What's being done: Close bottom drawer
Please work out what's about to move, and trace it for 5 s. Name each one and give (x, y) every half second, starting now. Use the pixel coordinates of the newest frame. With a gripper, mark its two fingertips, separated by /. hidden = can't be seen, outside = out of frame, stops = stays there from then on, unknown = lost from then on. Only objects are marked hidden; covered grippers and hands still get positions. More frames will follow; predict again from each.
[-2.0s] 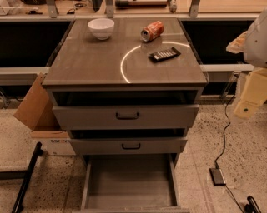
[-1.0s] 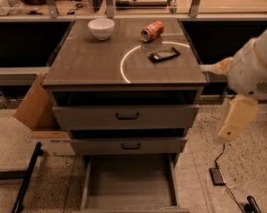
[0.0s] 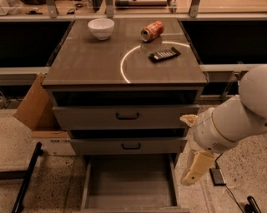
robot gripper with yellow fingers: (180, 119)/(185, 183) (182, 130)/(188, 191) (183, 144)/(191, 201) (183, 157)/(193, 210) (180, 166)/(193, 211) (179, 171)/(194, 211) (176, 178)/(195, 211) (173, 188)/(191, 211) (172, 190)/(189, 211) (171, 201)/(186, 211) (173, 211)/(182, 211)

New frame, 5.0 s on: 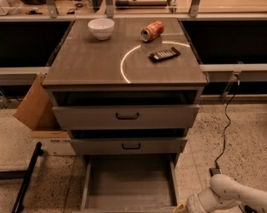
grey drawer with black handle: (131, 185) (131, 185) (131, 185) (131, 185) (131, 185) (131, 182) (131, 180) (131, 177) (131, 175) (131, 172) (131, 169)
robot gripper with yellow fingers: (173, 211)/(182, 211) (173, 211)/(177, 211) (173, 211)/(175, 211) (172, 211)/(174, 211) (171, 211)/(173, 211) (168, 211)/(170, 211) (166, 211)/(168, 211) (165, 210)/(166, 211) (163, 207)/(165, 210) (162, 203)/(163, 207) (162, 197)/(163, 200)

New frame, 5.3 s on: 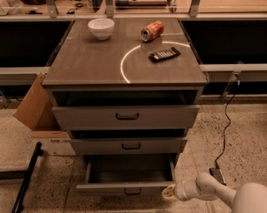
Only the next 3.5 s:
grey drawer with black handle: (131, 167) (131, 165) (131, 163) (131, 159) (130, 156) (130, 152) stops
robot gripper with yellow fingers: (162, 193)/(163, 196) (162, 190)/(163, 194) (162, 186)/(163, 189) (161, 180)/(162, 183) (161, 176)/(161, 178) (160, 170)/(161, 173) (159, 168)/(160, 170) (159, 168)/(160, 171)

